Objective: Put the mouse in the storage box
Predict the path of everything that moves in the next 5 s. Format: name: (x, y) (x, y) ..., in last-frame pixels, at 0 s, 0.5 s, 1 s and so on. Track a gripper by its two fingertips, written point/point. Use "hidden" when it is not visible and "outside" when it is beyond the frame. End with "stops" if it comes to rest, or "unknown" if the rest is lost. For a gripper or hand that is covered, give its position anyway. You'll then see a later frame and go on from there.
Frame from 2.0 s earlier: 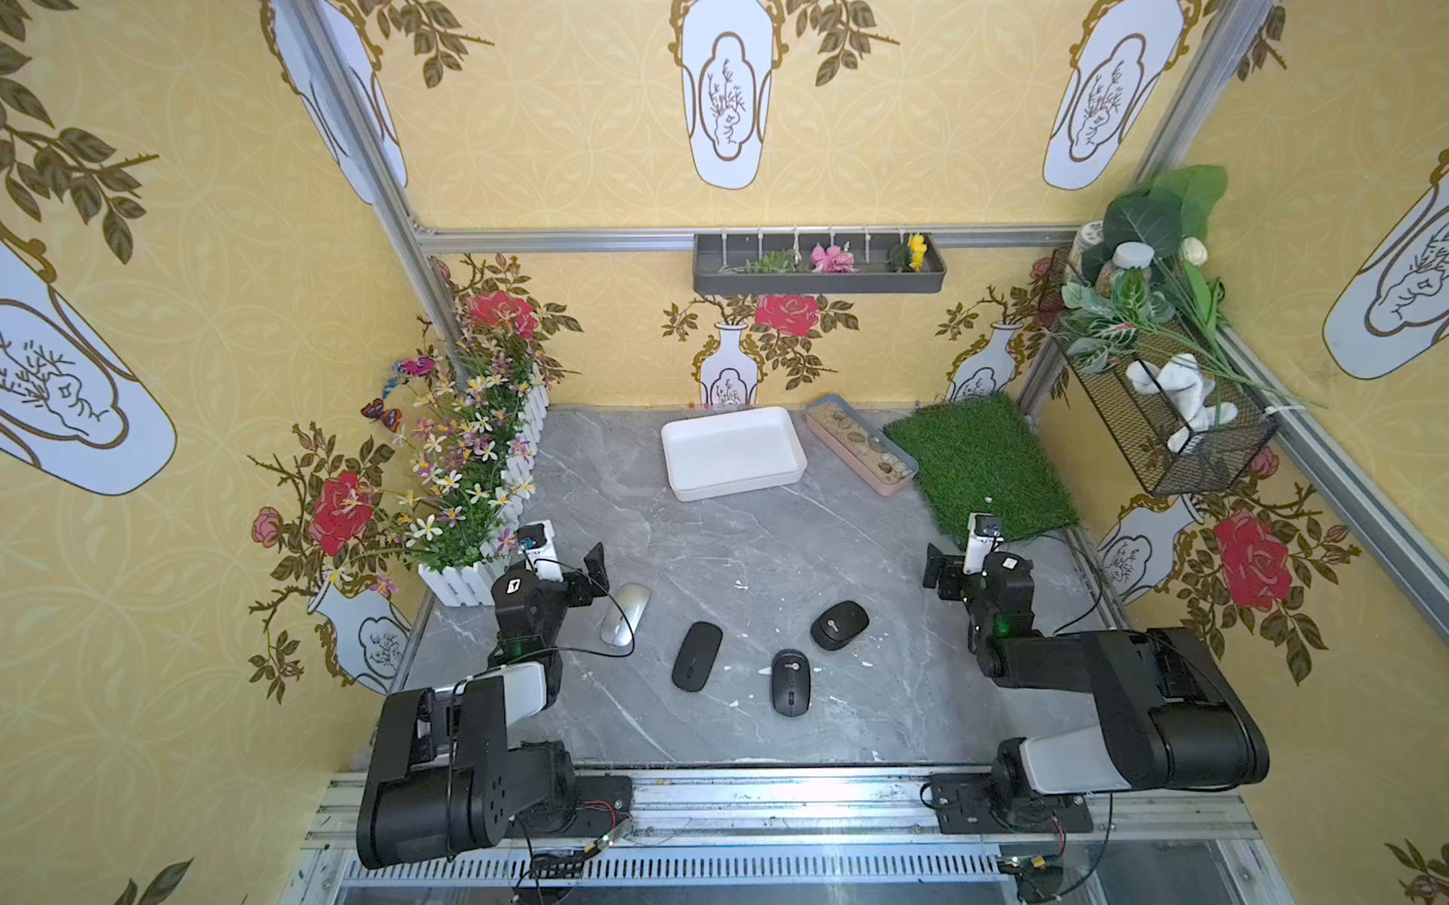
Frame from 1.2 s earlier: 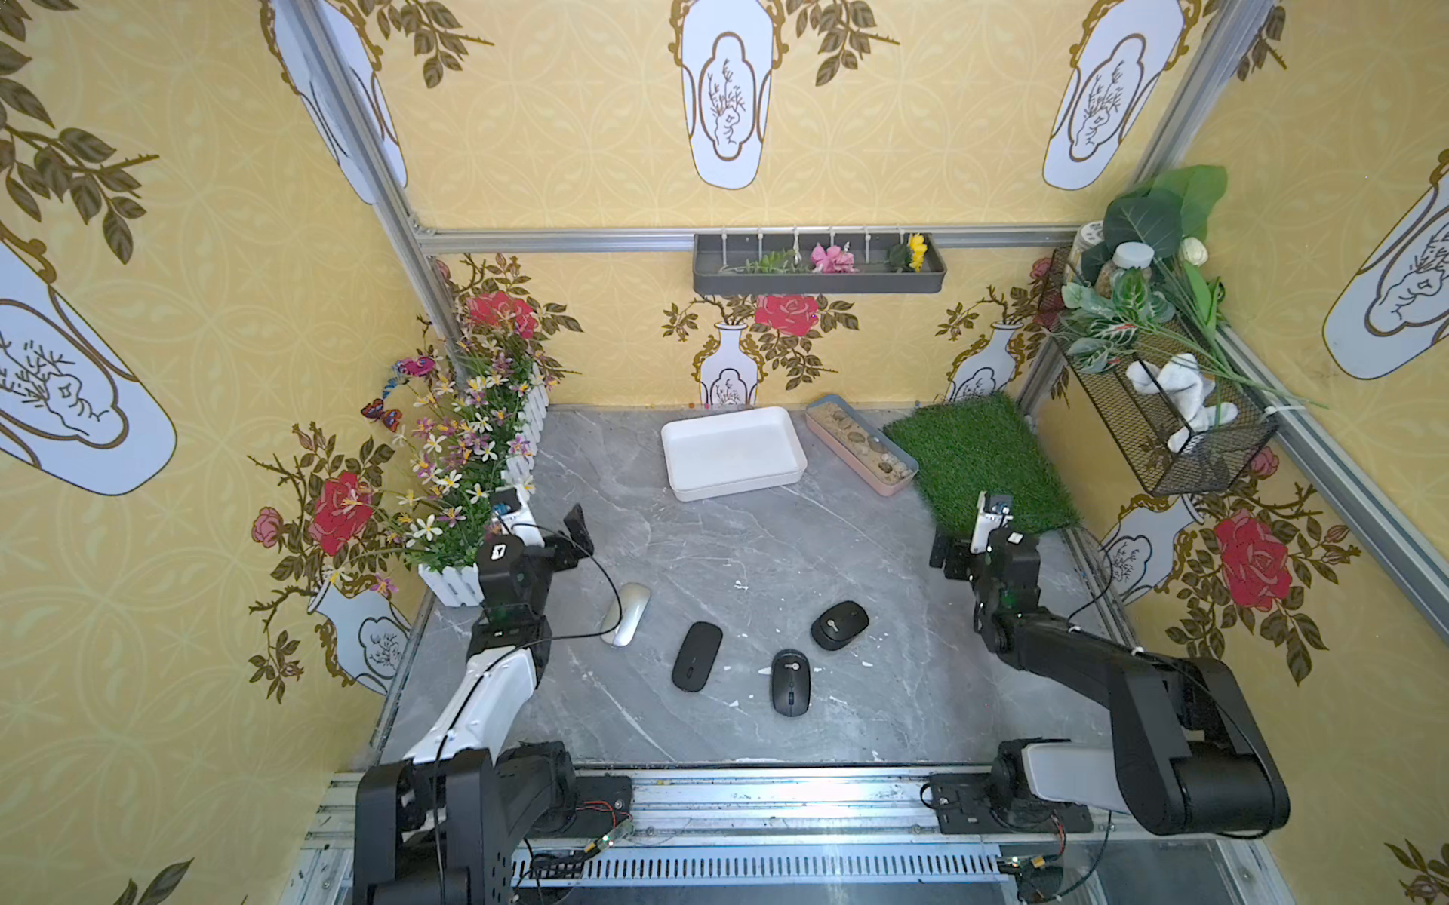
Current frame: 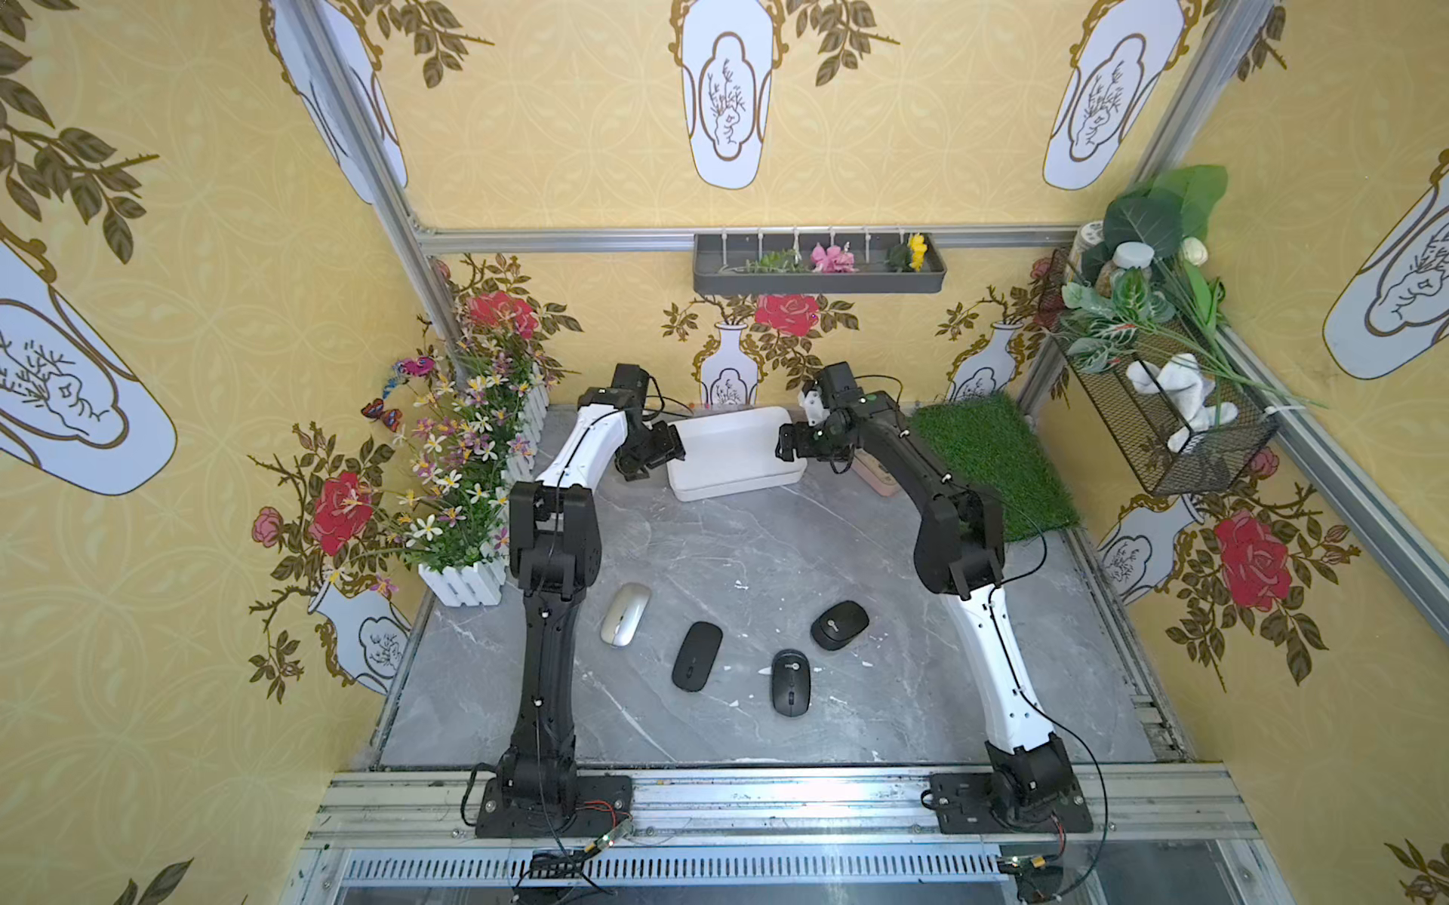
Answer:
white storage box: (733, 452) (733, 452) (734, 452) (745, 459) (760, 493) (764, 542) (765, 554) (765, 545) (768, 537) (770, 554) (770, 554)
left gripper: (681, 462)/(672, 439) (677, 468)/(672, 446) (669, 465)/(678, 454) (674, 470)/(686, 462) (680, 500)/(696, 496) (683, 551)/(699, 548) (684, 566)/(700, 563) (681, 561)/(711, 557) (679, 551)/(716, 544) (674, 565)/(719, 558) (626, 589)/(679, 575)
right gripper: (781, 455)/(790, 432) (790, 464)/(801, 446) (796, 462)/(807, 452) (807, 475)/(820, 467) (823, 513)/(840, 511) (825, 570)/(845, 565) (824, 588)/(847, 581) (808, 579)/(851, 568) (811, 570)/(858, 561) (813, 569)/(859, 559) (822, 553)/(835, 526)

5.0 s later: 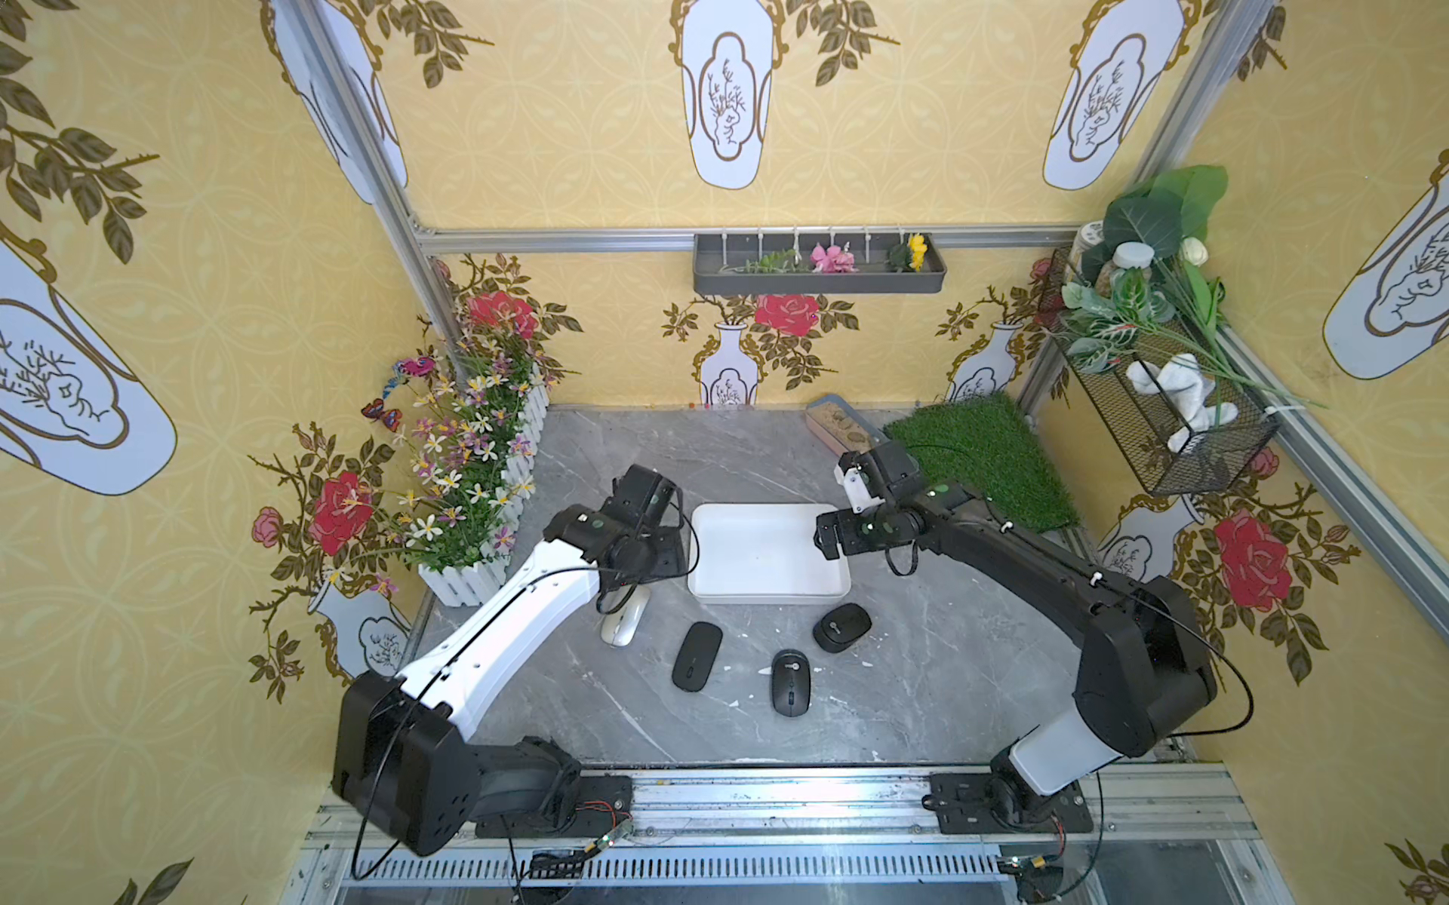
silver-white mouse: (625, 613) (625, 613) (626, 613) (632, 613) (629, 602) (697, 550) (722, 552) (711, 568) (707, 568) hidden (706, 568)
left gripper: (627, 586)/(679, 572) (613, 625)/(670, 610) (599, 630)/(654, 611) (607, 622)/(652, 611) (605, 611)/(650, 600) (675, 557)/(720, 550) (702, 557)/(745, 552) (691, 570)/(733, 568) (684, 555)/(742, 551) (663, 609)/(724, 609) (677, 643)/(736, 649)
right gripper: (822, 552)/(835, 525) (822, 568)/(834, 539) (822, 572)/(833, 542) (824, 566)/(835, 536) (824, 563)/(835, 534) (831, 561)/(842, 532) (854, 568)/(863, 536) (858, 575)/(867, 541) (858, 575)/(867, 541) (862, 583)/(871, 549) (860, 595)/(869, 561)

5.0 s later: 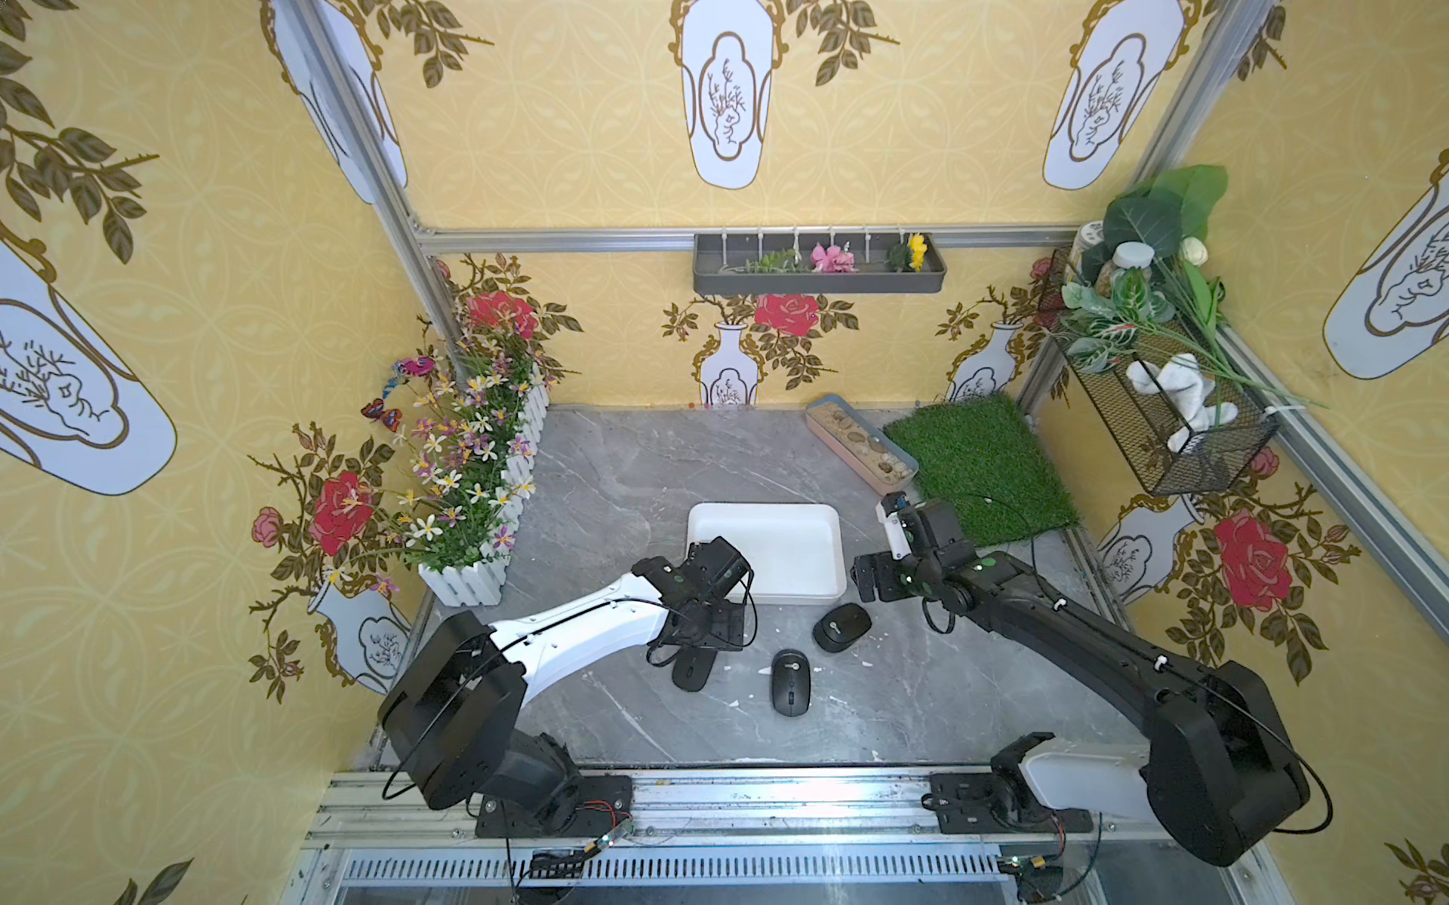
flat black mouse: (697, 656) (697, 656) (718, 620) (738, 564) stops
dark grey mouse: (790, 681) (790, 681) (790, 681) (790, 681) (790, 681) (790, 681) (790, 681) (790, 681) (788, 683) (779, 683) (781, 593)
left gripper: (677, 643)/(736, 649) (675, 663)/(720, 670) (695, 624)/(740, 629) (716, 567)/(763, 567) (716, 566)/(763, 566) (713, 563)/(774, 561) (688, 541)/(745, 541) (620, 587)/(674, 598) (615, 596)/(671, 607) (618, 597)/(672, 609) (629, 586)/(684, 595)
right gripper: (860, 595)/(869, 561) (860, 595)/(869, 561) (860, 593)/(869, 559) (862, 593)/(871, 559) (865, 593)/(874, 559) (869, 600)/(878, 566) (831, 638)/(847, 604) (778, 687)/(825, 679) (750, 701)/(817, 683) (754, 690)/(806, 676) (762, 596)/(806, 590)

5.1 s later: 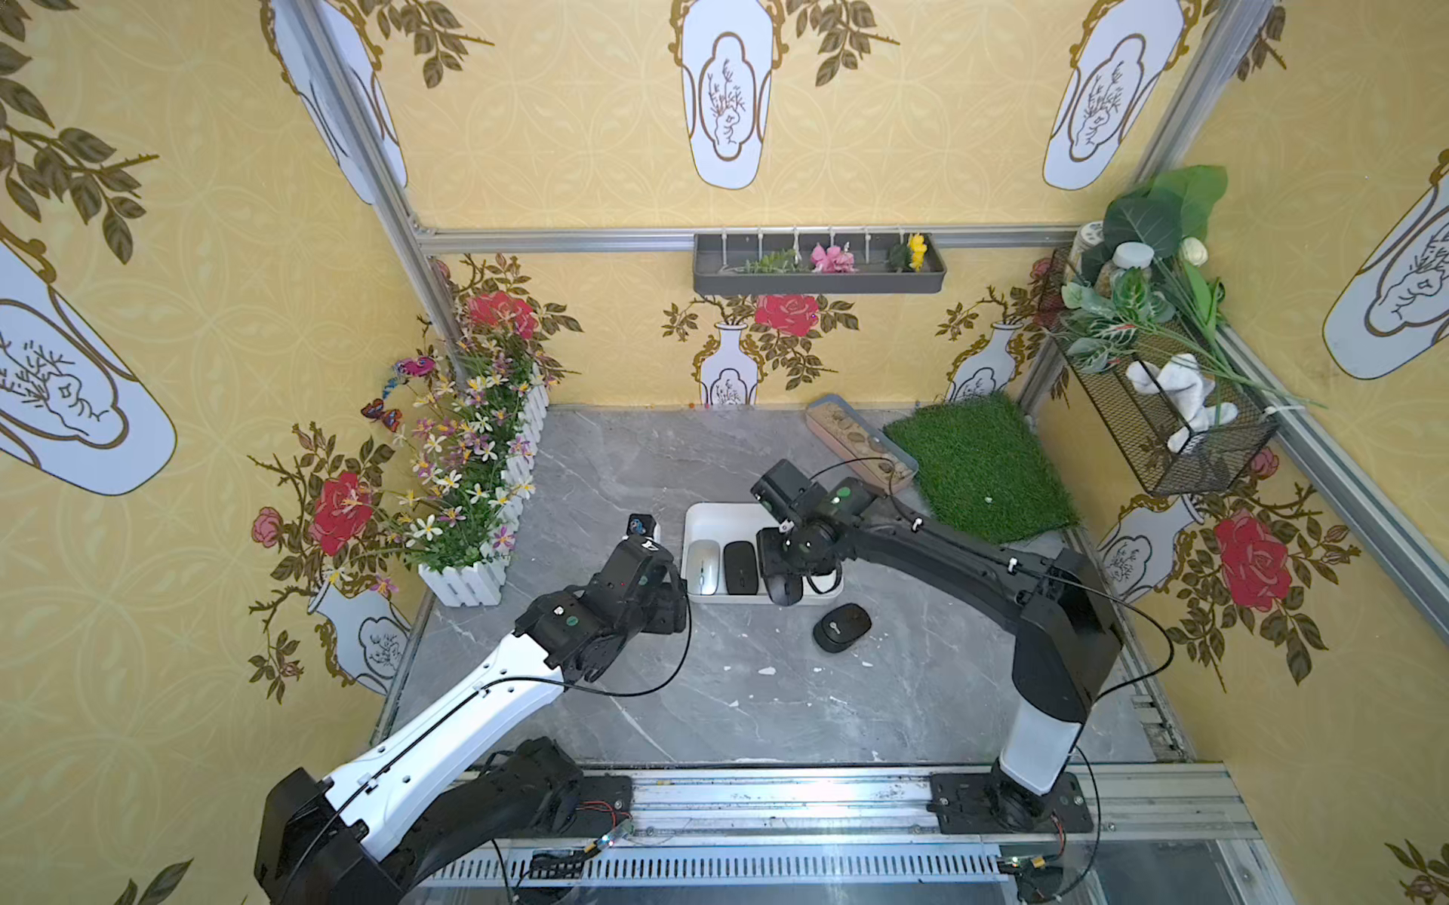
rounded black mouse: (842, 627) (842, 627) (842, 627) (842, 627) (842, 627) (845, 629) (856, 637) (866, 642) (870, 638) (851, 594) (822, 538)
right gripper: (763, 577)/(806, 572) (762, 554)/(811, 551) (781, 570)/(838, 570) (828, 586)/(892, 596) (819, 601)/(894, 618) (811, 614)/(880, 631) (831, 627)/(887, 641) (841, 630)/(894, 645) (847, 627)/(897, 637) (830, 585)/(878, 591) (801, 533)/(849, 533)

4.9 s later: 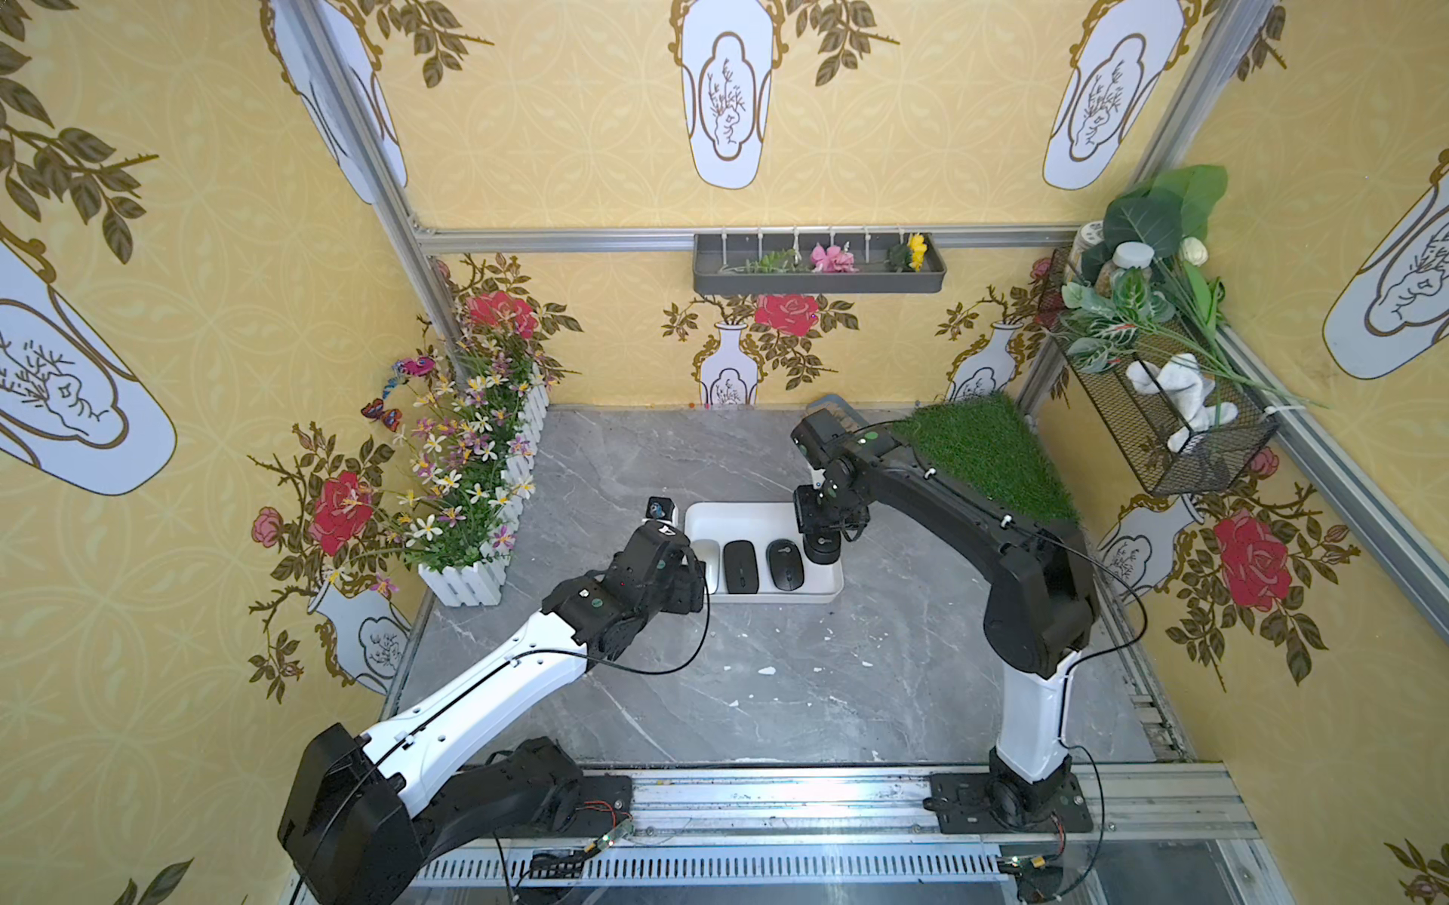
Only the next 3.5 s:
left gripper: (650, 561)/(704, 572) (645, 566)/(699, 578) (643, 568)/(697, 579) (633, 515)/(689, 523) (574, 545)/(644, 536) (502, 607)/(586, 576) (502, 595)/(574, 566) (520, 553)/(585, 543)
right gripper: (801, 532)/(849, 532) (800, 545)/(846, 538) (797, 550)/(847, 543) (802, 506)/(862, 501) (850, 526)/(909, 521) (915, 572)/(969, 567) (937, 570)/(993, 570) (924, 557)/(983, 557)

